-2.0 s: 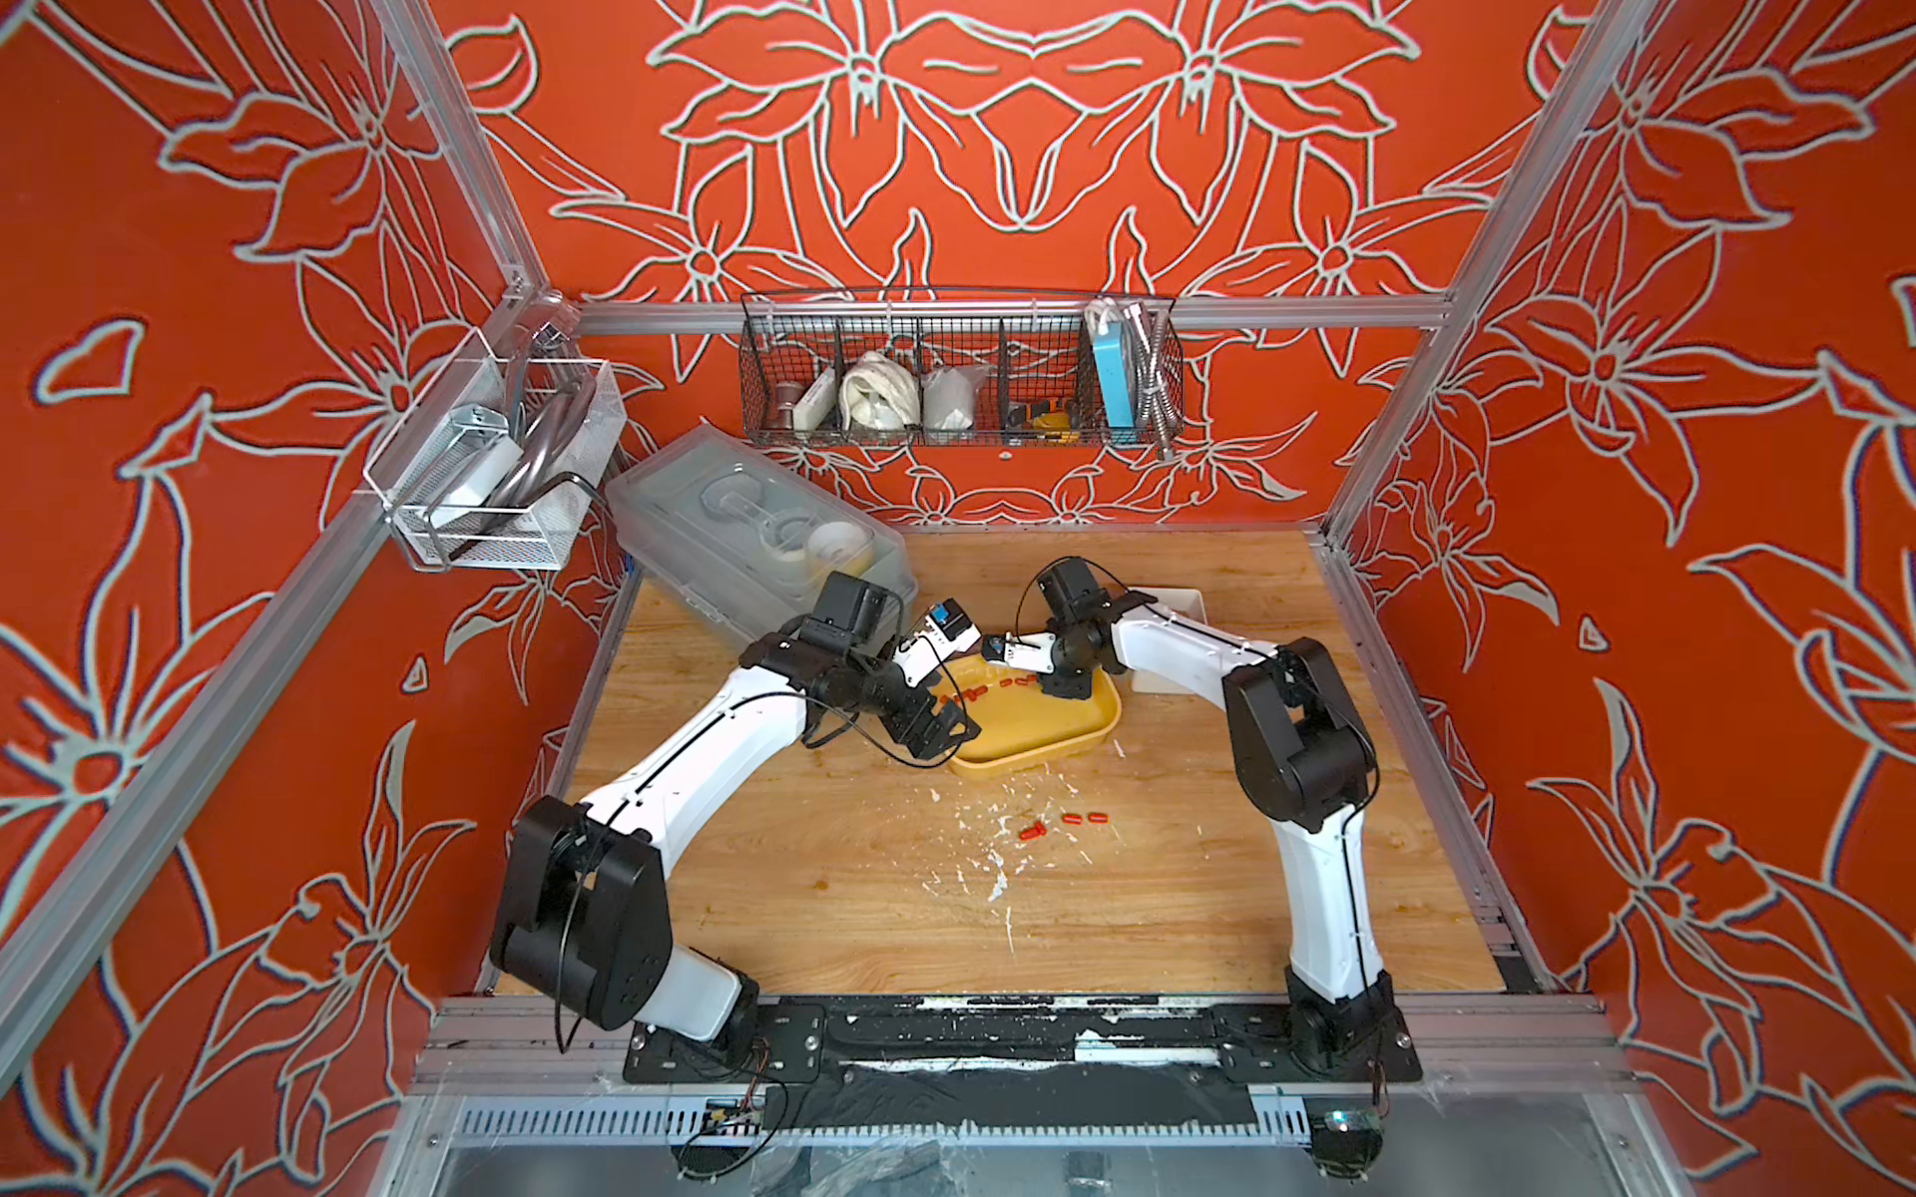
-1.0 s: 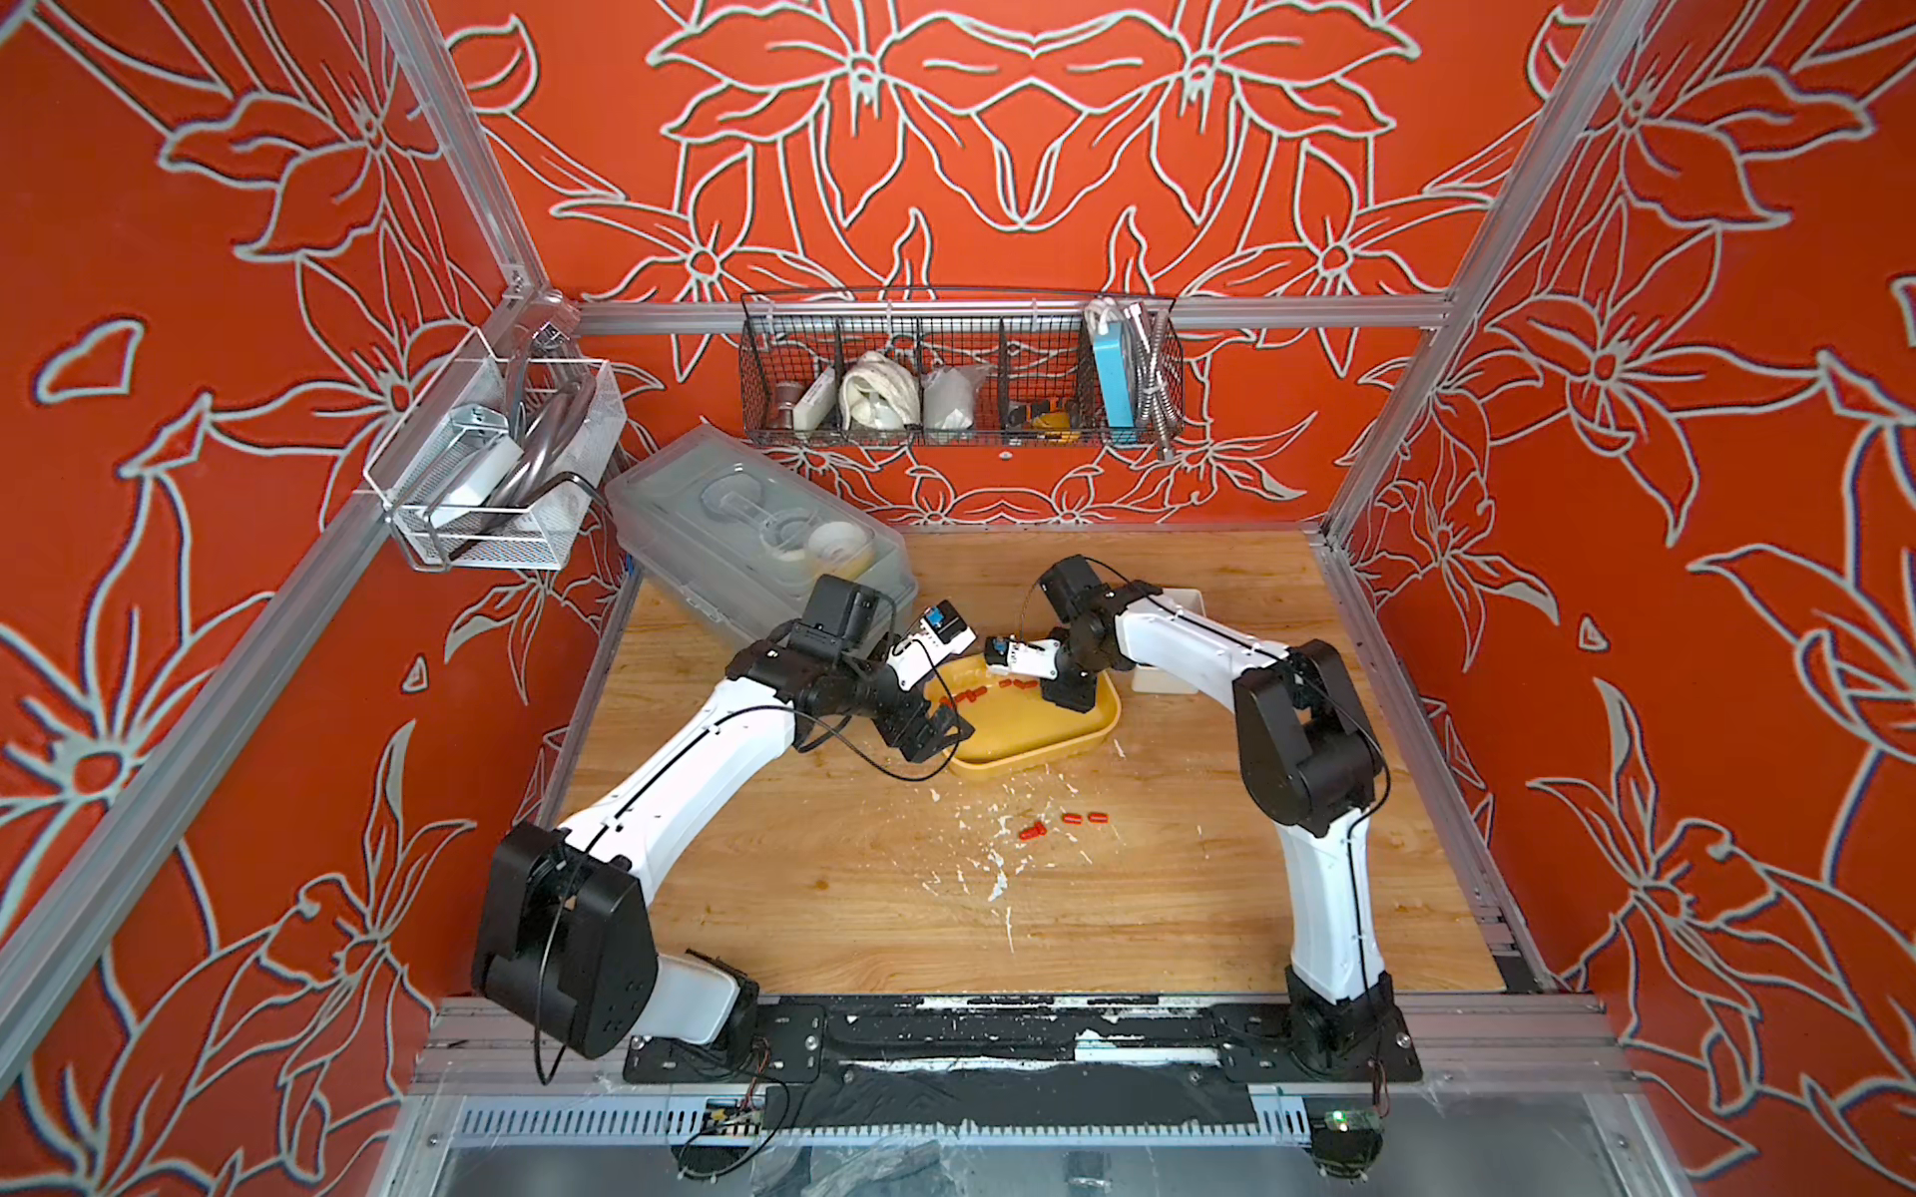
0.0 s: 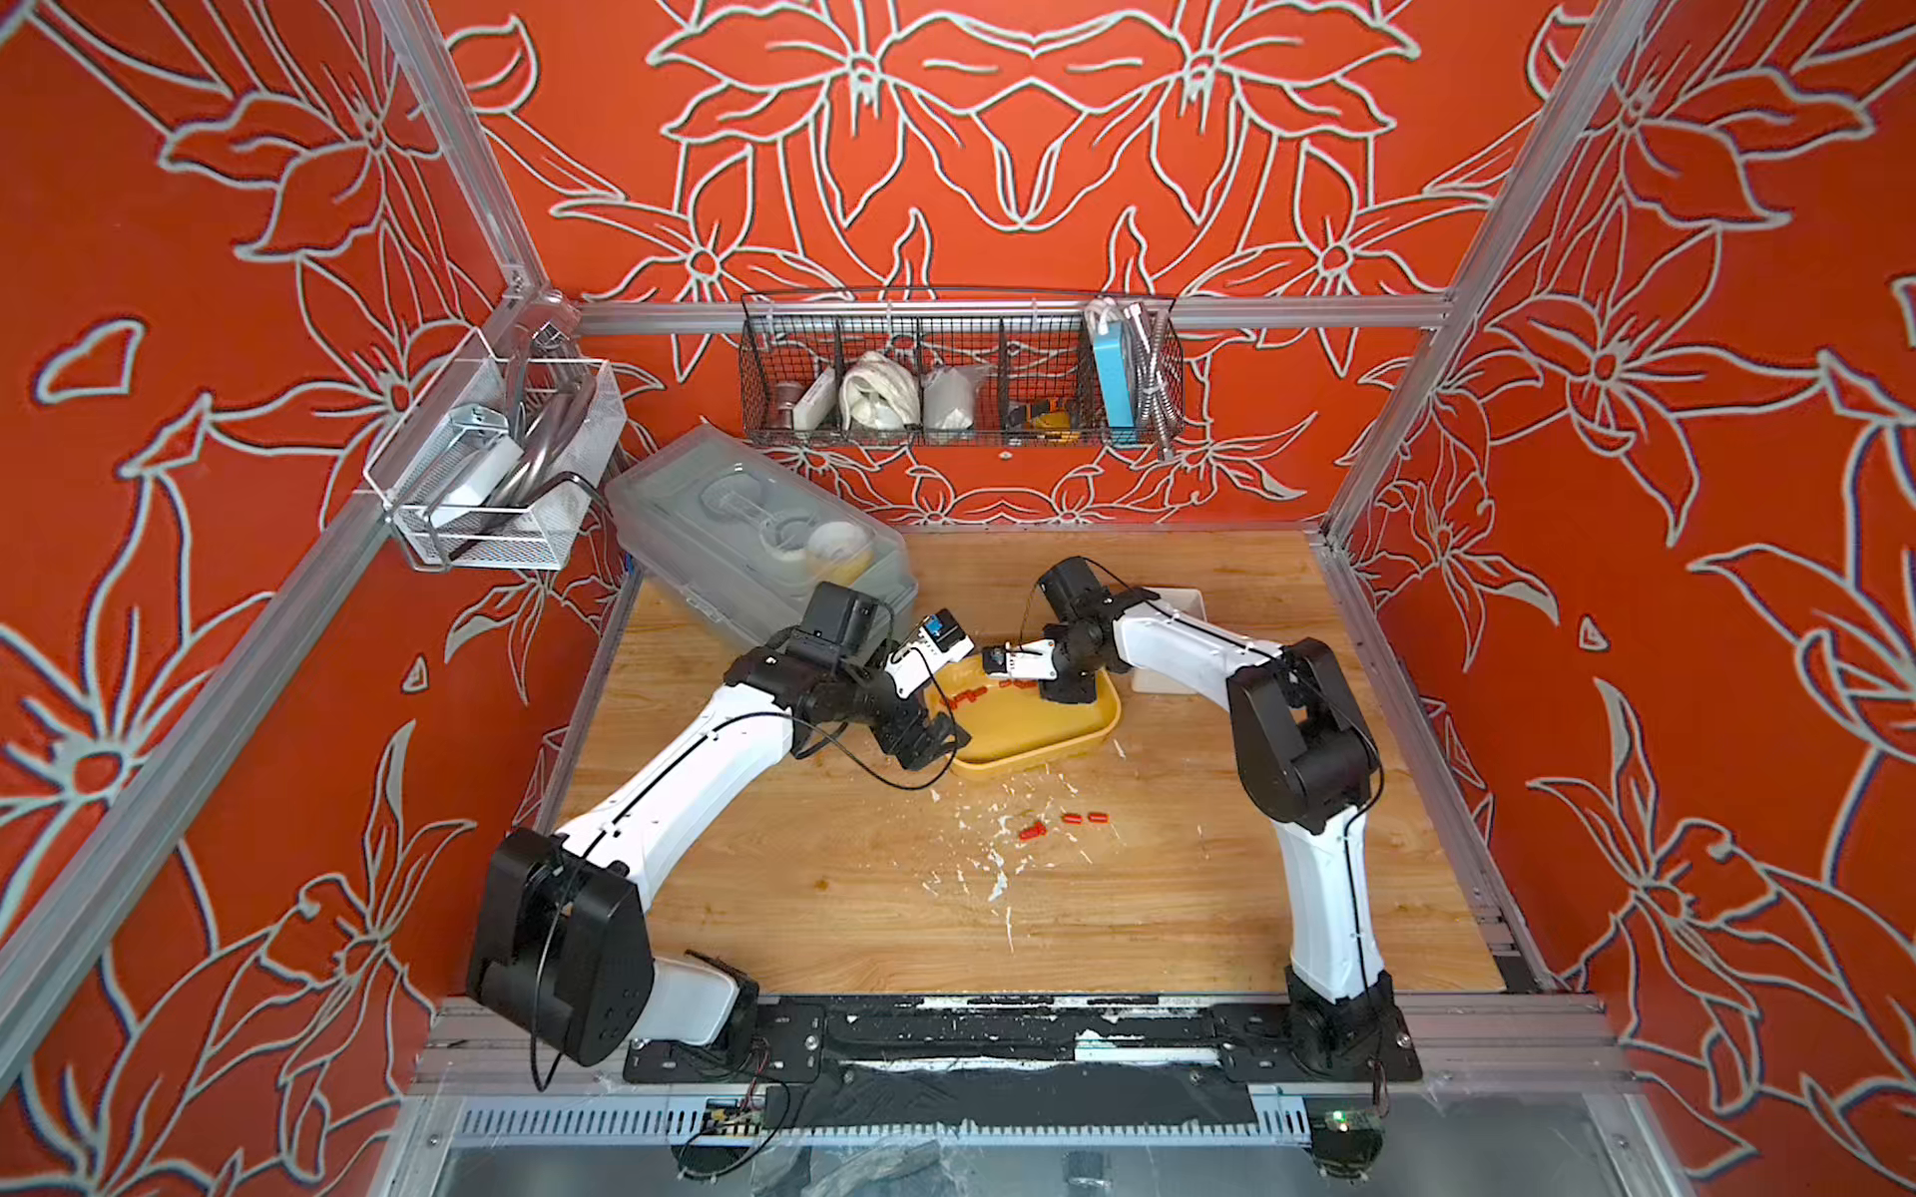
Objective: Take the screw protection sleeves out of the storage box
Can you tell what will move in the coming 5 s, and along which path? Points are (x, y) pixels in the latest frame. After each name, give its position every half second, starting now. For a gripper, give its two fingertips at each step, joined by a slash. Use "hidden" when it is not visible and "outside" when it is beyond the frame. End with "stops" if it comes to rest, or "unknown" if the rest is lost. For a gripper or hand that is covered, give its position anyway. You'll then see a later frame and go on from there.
robot's left gripper: (930, 684)/(967, 739) (930, 684)/(966, 740) (929, 683)/(966, 740) (927, 681)/(964, 738) (926, 680)/(964, 737) (928, 686)/(965, 747) (927, 686)/(964, 747) (927, 686)/(964, 747) (963, 704)/(988, 769) (1006, 681)/(1027, 741) (1020, 669)/(1036, 709)
robot's right gripper: (1044, 694)/(1042, 673) (1041, 682)/(1039, 664) (1043, 675)/(1041, 666) (1043, 674)/(1042, 671) (1052, 674)/(1052, 670) (1096, 761)/(1096, 758) (1091, 798)/(1092, 795) (1090, 786)/(1094, 765) (1130, 749)/(1145, 720) (1131, 729)/(1164, 693) (1139, 719)/(1177, 683)

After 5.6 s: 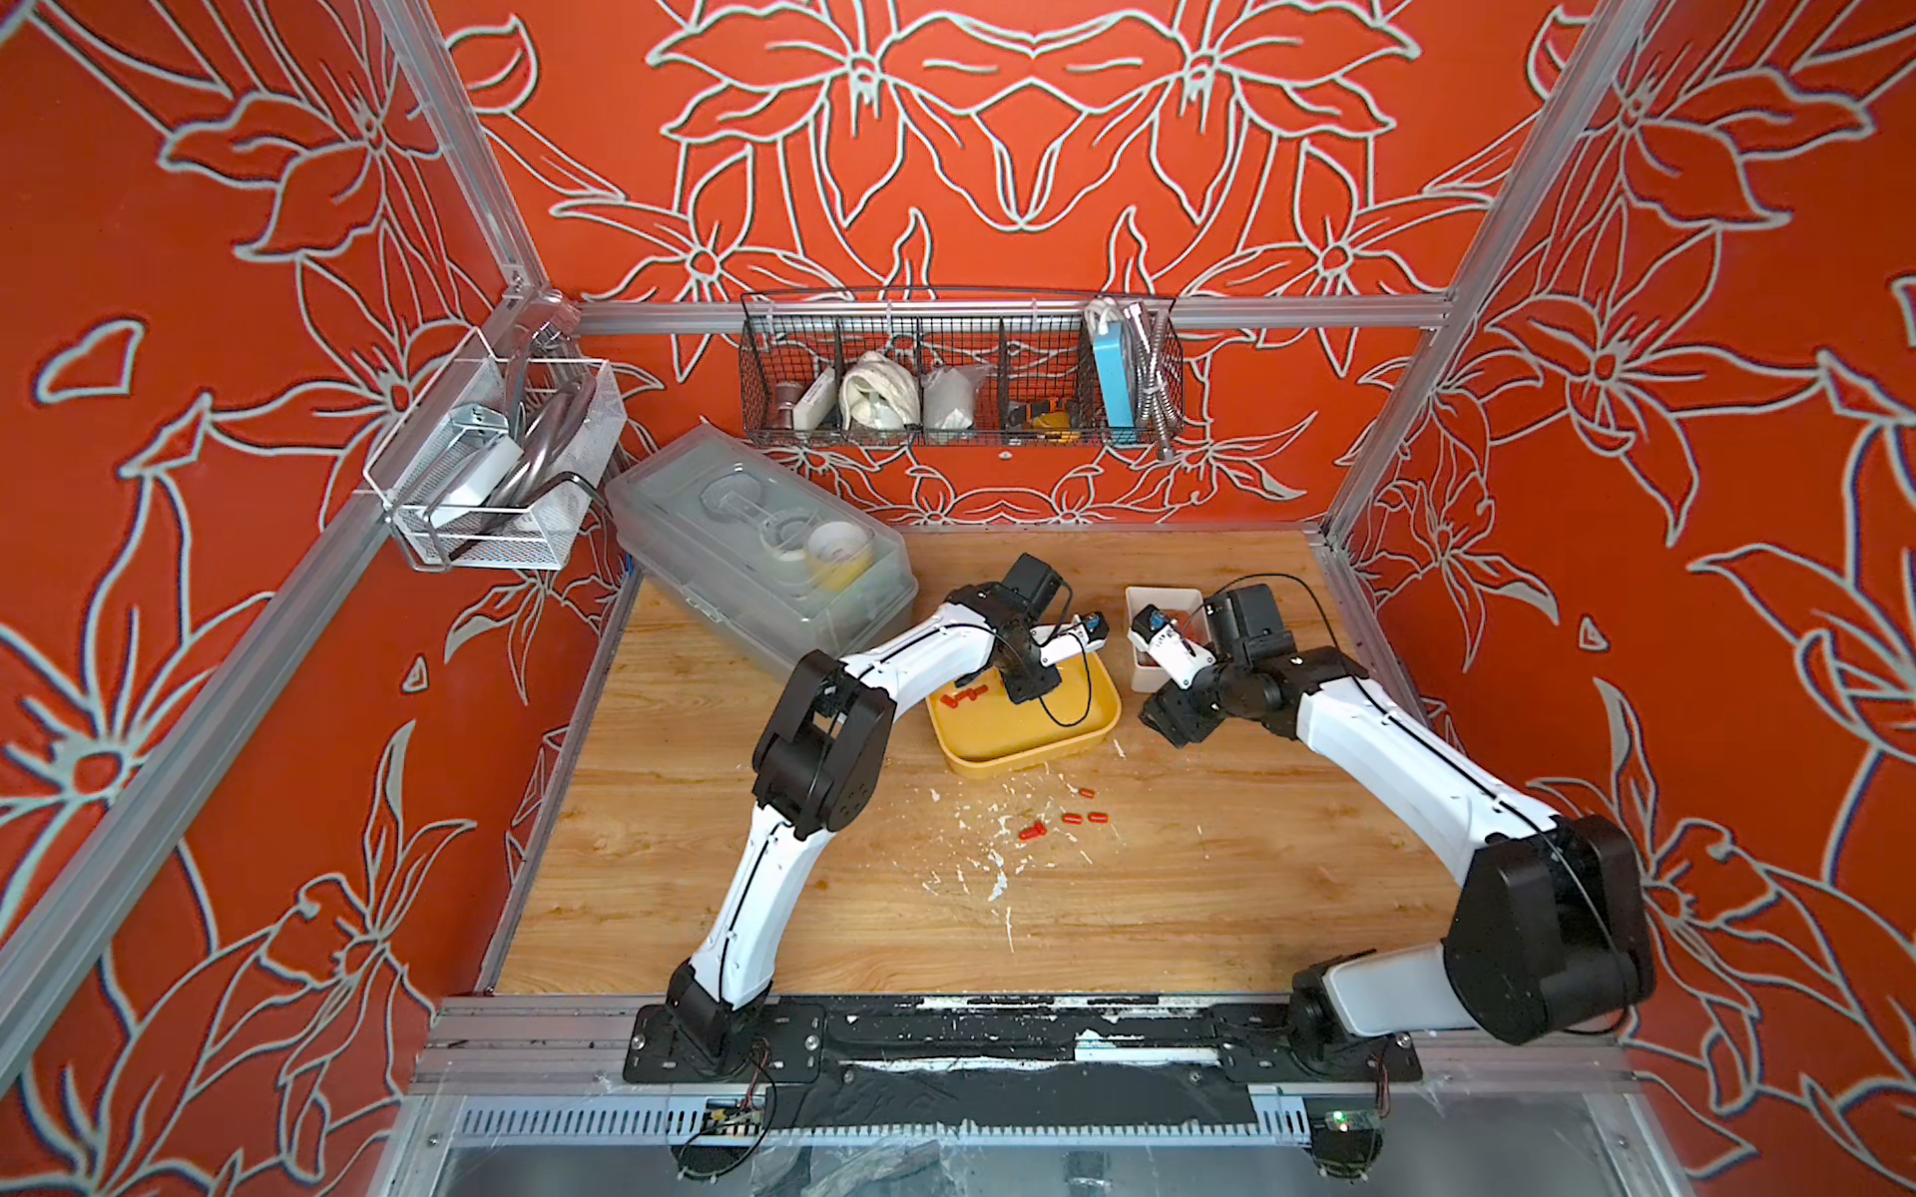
robot's left gripper: (1038, 664)/(1049, 689) (1034, 662)/(1044, 686) (1036, 675)/(1039, 682) (1040, 680)/(1041, 684) (1036, 703)/(1037, 706) (1026, 810)/(1027, 814) (1038, 787)/(1044, 803) (1026, 778)/(1031, 798) (979, 761)/(985, 781) (962, 748)/(970, 772) (927, 662)/(959, 714)
robot's right gripper: (1146, 715)/(1185, 678) (1148, 716)/(1186, 679) (1149, 717)/(1186, 680) (1152, 718)/(1190, 680) (1152, 718)/(1190, 680) (1158, 719)/(1196, 681) (1161, 721)/(1198, 683) (1161, 722)/(1198, 683) (1160, 723)/(1196, 683) (1081, 684)/(1105, 644) (1030, 669)/(1052, 643)

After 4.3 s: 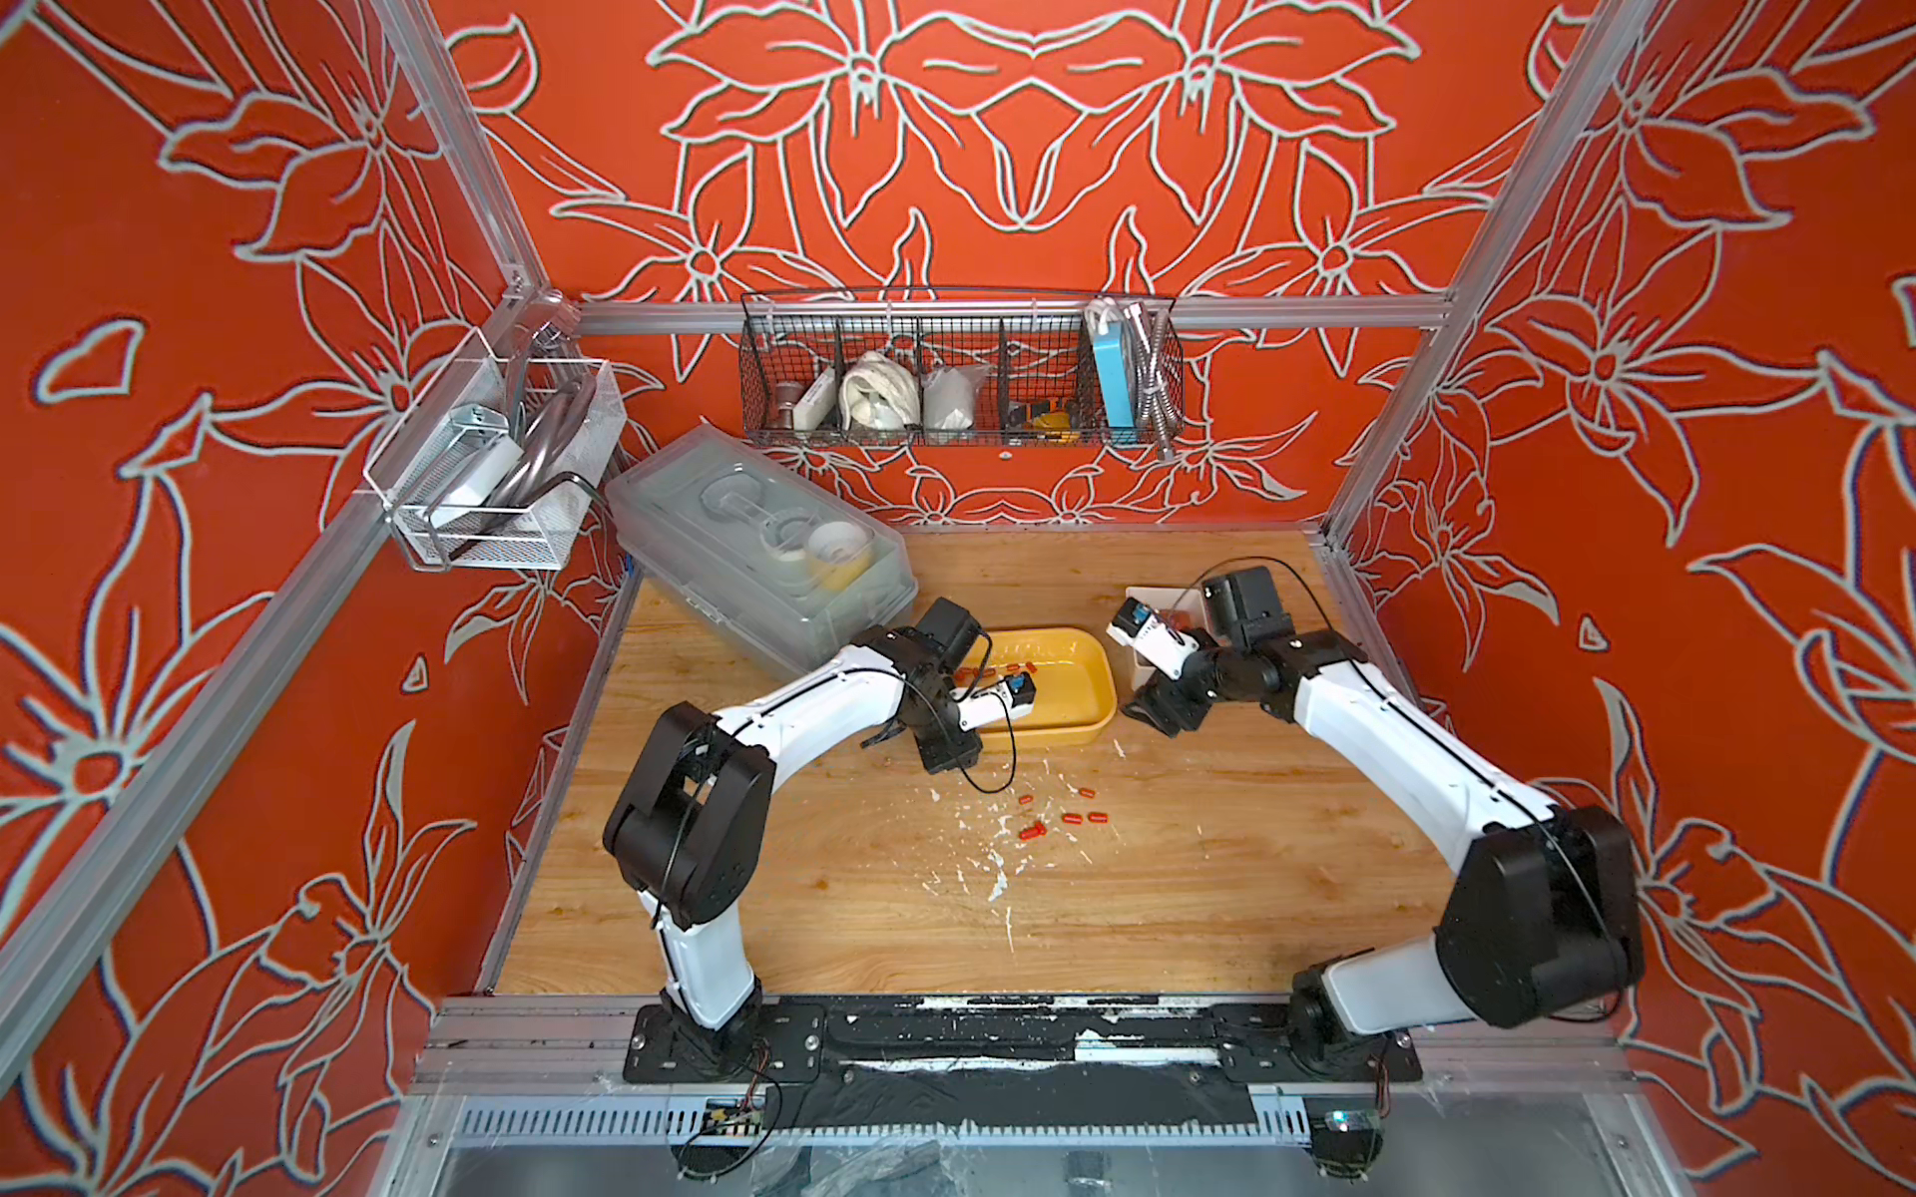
robot's left gripper: (965, 743)/(972, 765) (936, 693)/(956, 735) (927, 642)/(969, 699) stops
robot's right gripper: (1125, 708)/(1153, 665) (1034, 679)/(1057, 648) (1032, 671)/(1049, 651) (1032, 673)/(1045, 658) (1026, 667)/(1035, 658) (1015, 661)/(1022, 653) (1008, 662)/(1016, 653) stops

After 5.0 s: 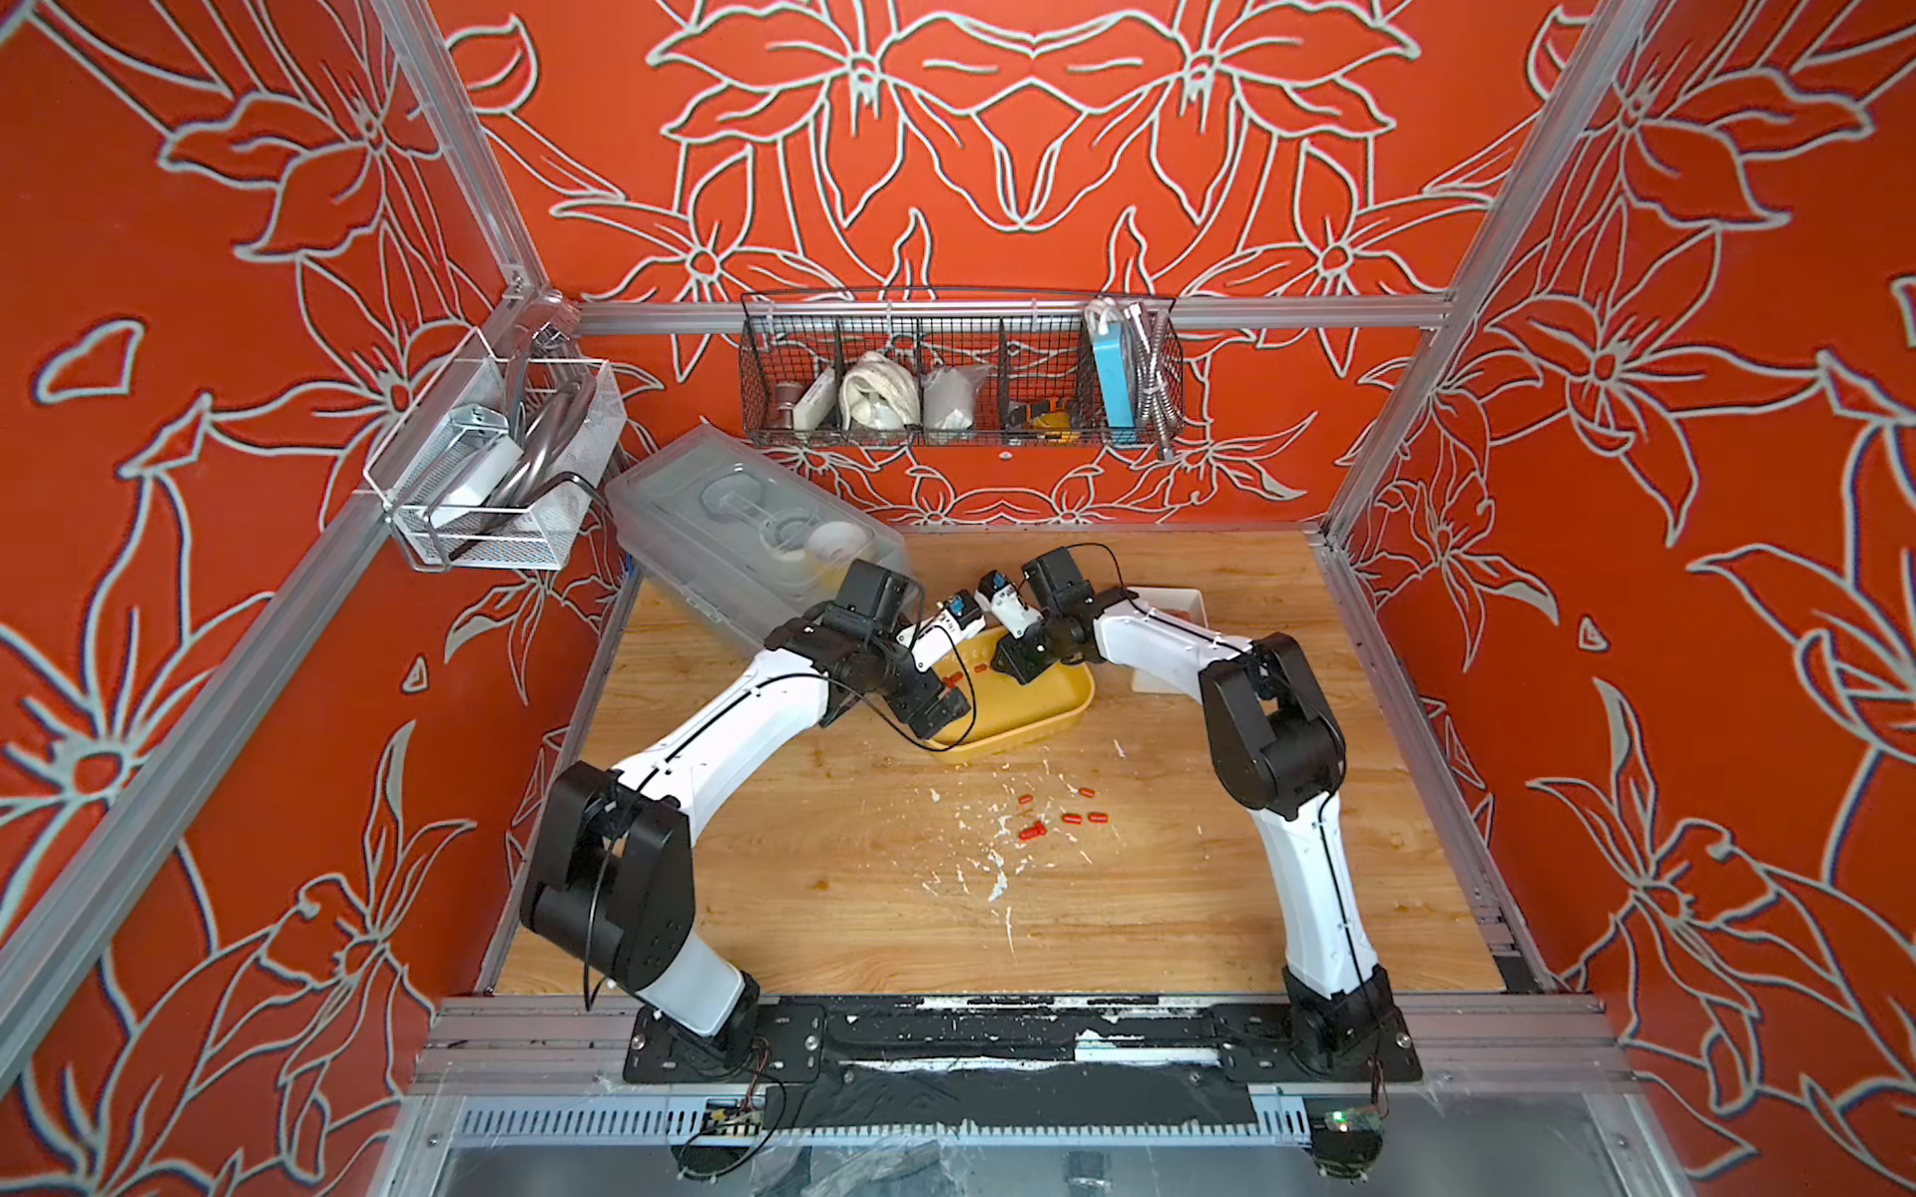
robot's left gripper: (924, 652)/(966, 709) (923, 650)/(965, 708) (922, 650)/(963, 708) (920, 646)/(963, 705) (916, 643)/(960, 702) (912, 642)/(957, 700) (912, 642)/(957, 701) (950, 649)/(984, 696) (989, 664)/(1003, 687) (986, 659)/(996, 677) (980, 666)/(988, 682)
robot's right gripper: (994, 664)/(1004, 657) (994, 672)/(1004, 665) (994, 668)/(996, 666) (1020, 645)/(1022, 643) (1057, 773)/(1058, 770) (1051, 784)/(1052, 781) (1056, 786)/(1060, 766) (1109, 736)/(1126, 704) stops

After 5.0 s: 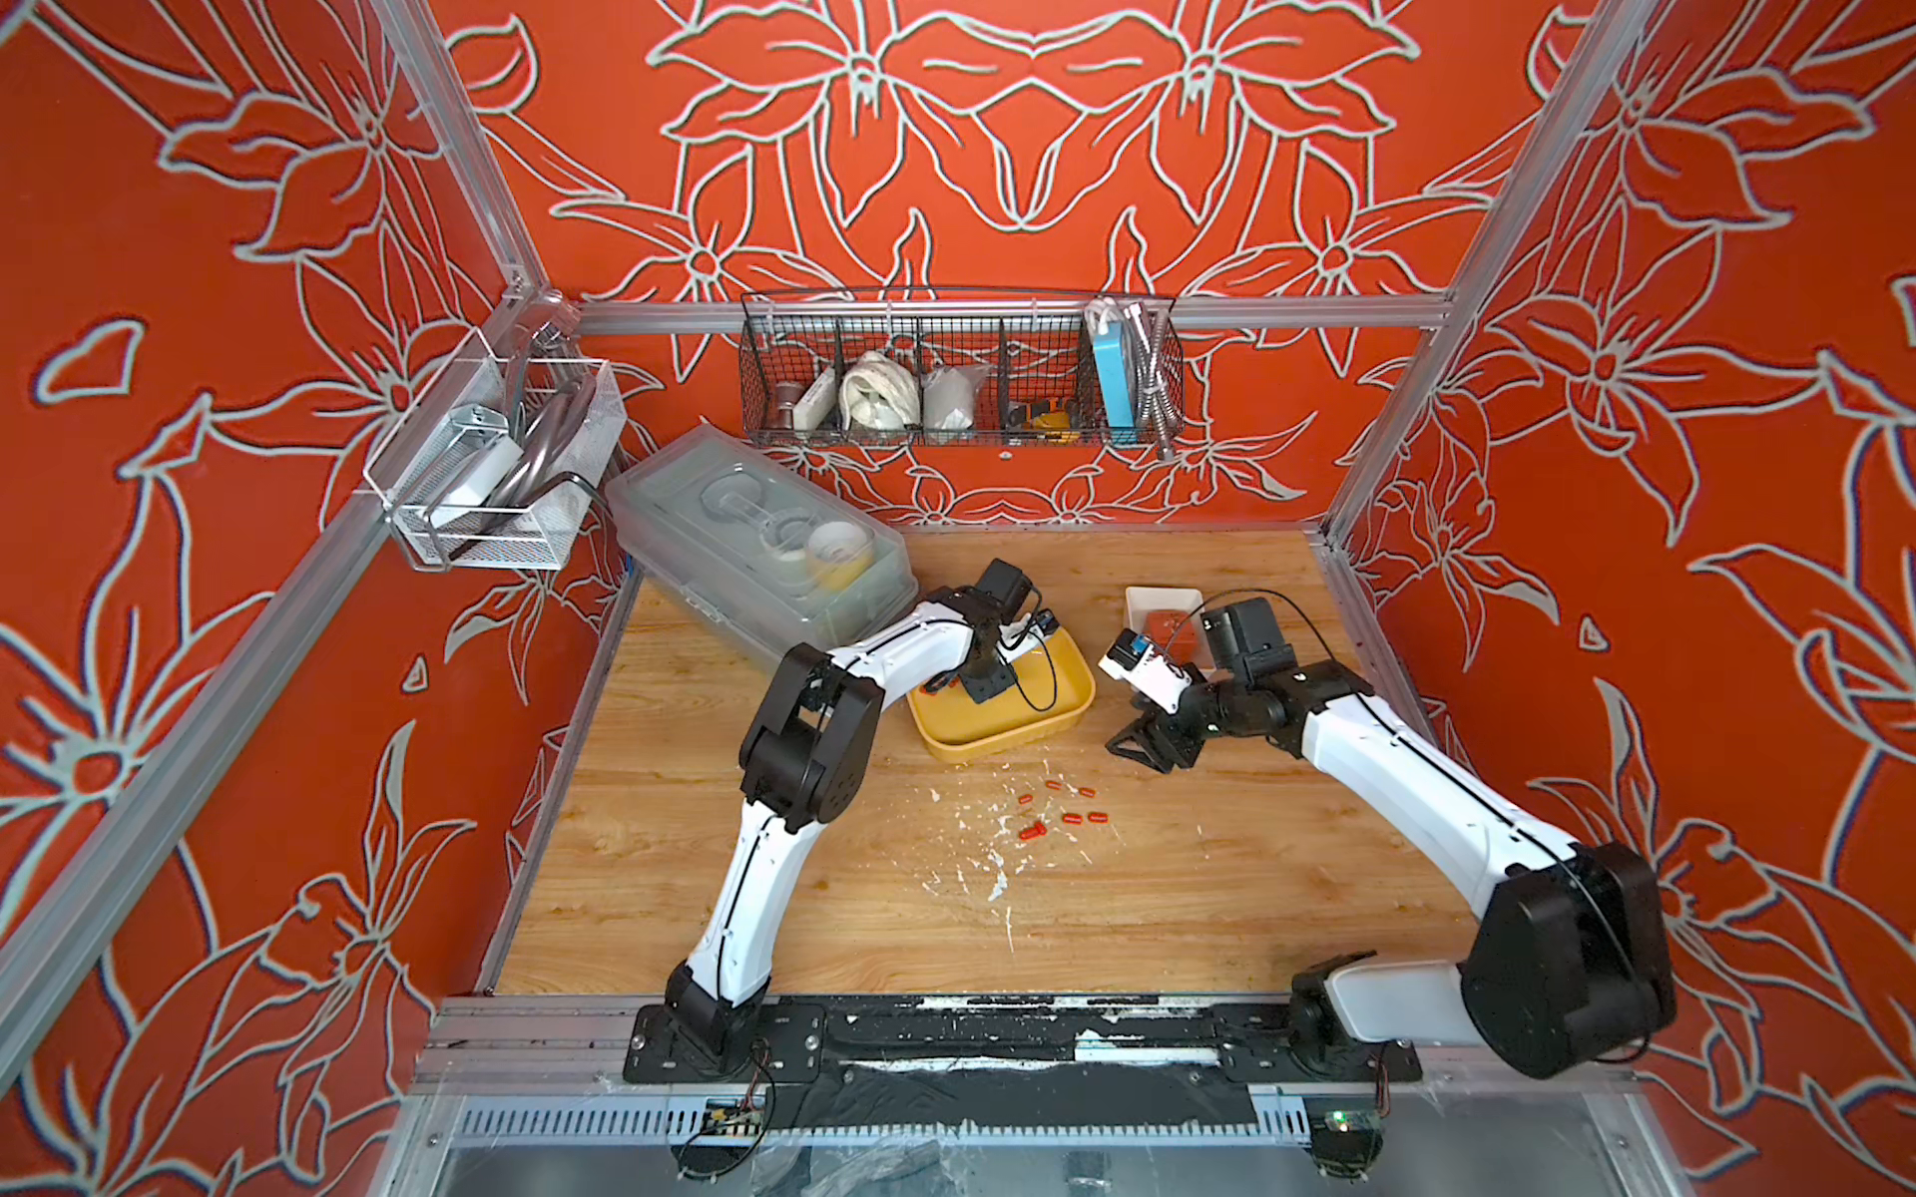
robot's left gripper: (980, 666)/(989, 681) (981, 672)/(986, 681) (995, 681)/(999, 687) (985, 655)/(996, 673) (981, 656)/(991, 674) (982, 663)/(987, 673) (987, 675)/(989, 678) (1003, 657)/(1005, 660) (991, 758)/(992, 762) (988, 815)/(989, 818) (997, 792)/(1002, 811)

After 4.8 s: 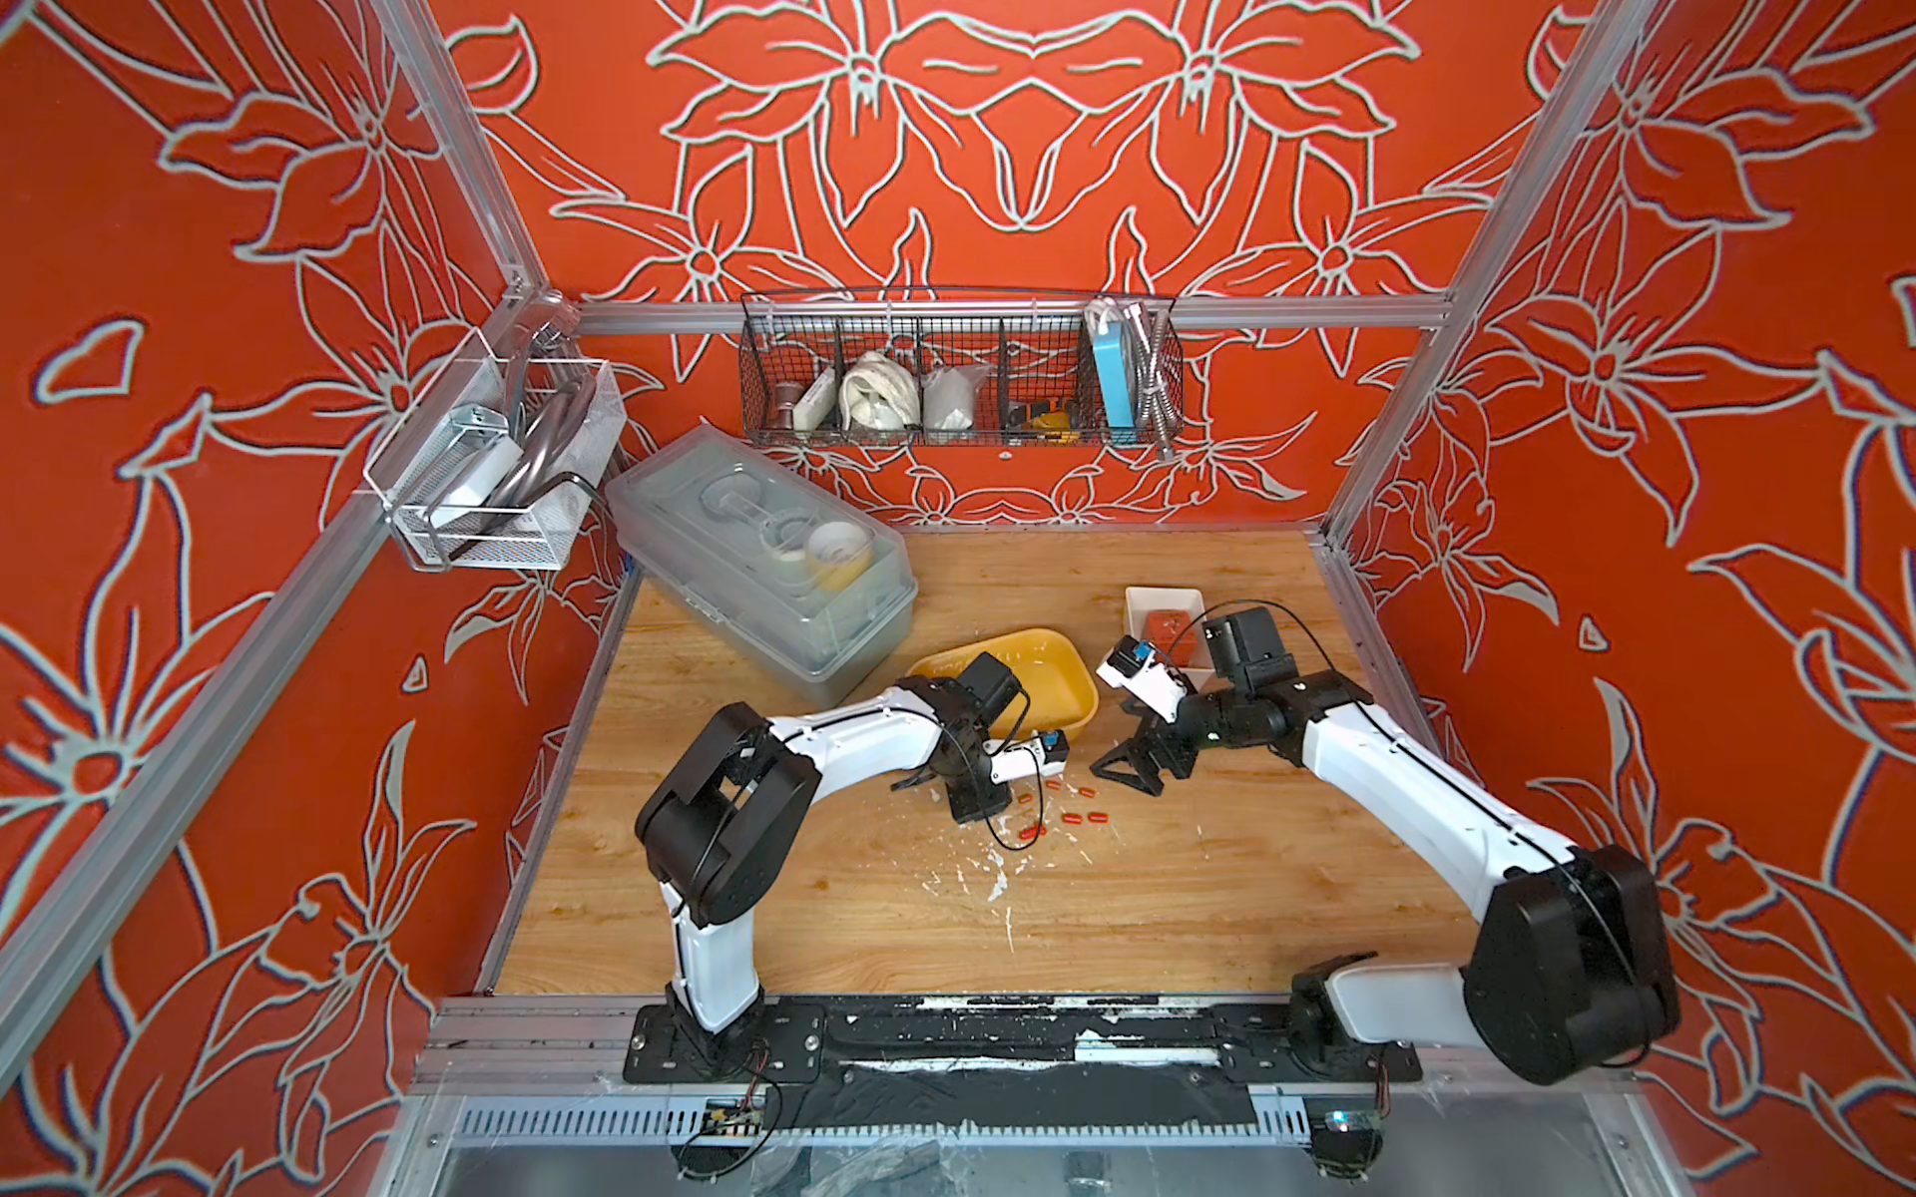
robot's left gripper: (996, 799)/(999, 812) (995, 776)/(1001, 799) (967, 676)/(978, 699) (963, 672)/(975, 692) (956, 675)/(967, 694) (958, 675)/(966, 689) (965, 683)/(967, 686) (979, 679)/(980, 682) (971, 781)/(972, 785) (973, 833)/(974, 839) (980, 804)/(984, 829)

